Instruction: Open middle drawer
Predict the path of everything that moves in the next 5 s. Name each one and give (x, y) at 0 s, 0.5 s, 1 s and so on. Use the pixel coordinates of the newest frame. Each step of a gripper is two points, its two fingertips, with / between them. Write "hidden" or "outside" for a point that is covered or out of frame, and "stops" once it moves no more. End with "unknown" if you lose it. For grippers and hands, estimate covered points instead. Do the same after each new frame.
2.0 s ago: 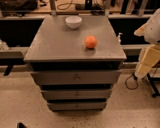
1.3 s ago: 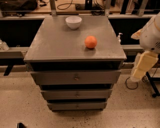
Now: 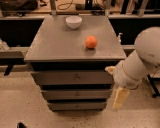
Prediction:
robot gripper: (105, 69)/(115, 109) (107, 76)/(113, 118) (101, 85)/(108, 123) (94, 91)/(102, 124) (94, 89)/(101, 123) (92, 89)/(98, 119) (90, 90)/(94, 117) (90, 88)/(93, 114) (90, 87)/(92, 108) (90, 87)/(90, 103) (90, 87)/(90, 102)

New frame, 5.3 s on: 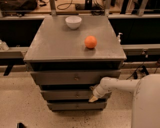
robot gripper: (90, 87)/(90, 101) (90, 87)/(90, 102) (90, 87)/(91, 107) (90, 86)/(91, 108) (88, 87)/(89, 106) (88, 89)/(89, 102) (88, 90)/(88, 100) (88, 91)/(89, 100) (88, 92)/(88, 99) (88, 92)/(89, 103) (89, 92)/(90, 107)

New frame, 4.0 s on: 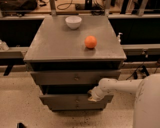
grey wooden drawer with knob: (76, 97) (76, 97) (76, 97) (76, 98) (76, 99) (76, 101) stops
robot gripper: (88, 92)/(88, 99) (88, 92)/(89, 103) (89, 92)/(90, 107) (89, 94)/(90, 109) (88, 98)/(89, 109) (87, 102)/(89, 108) (87, 103)/(88, 108) (86, 103)/(88, 108) (86, 100)/(89, 111) (85, 95)/(93, 116) (86, 93)/(94, 116)

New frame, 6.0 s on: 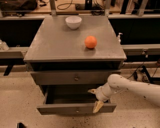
robot gripper: (88, 91)/(94, 112) (87, 91)/(93, 113) (88, 94)/(91, 107) (89, 97)/(89, 101) (89, 98)/(89, 101) (89, 100)/(90, 101) (89, 101)/(90, 103) (89, 104)/(90, 105) (88, 105)/(89, 106) (86, 105)/(87, 107) (85, 102)/(86, 104)

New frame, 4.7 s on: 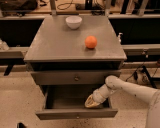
robot gripper: (85, 105)/(86, 107) (85, 103)/(86, 104) (84, 105)/(85, 107) (85, 106)/(85, 108) (85, 107)/(86, 109) (86, 108)/(87, 110) (86, 110)/(87, 112) (82, 109)/(83, 112) (80, 110)/(82, 112) (80, 111)/(81, 113) (81, 109)/(82, 111)

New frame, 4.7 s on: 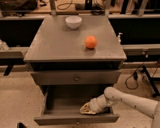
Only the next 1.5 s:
robot gripper: (80, 111)/(81, 113) (82, 108)/(83, 111) (84, 105)/(85, 108) (85, 103)/(87, 105)

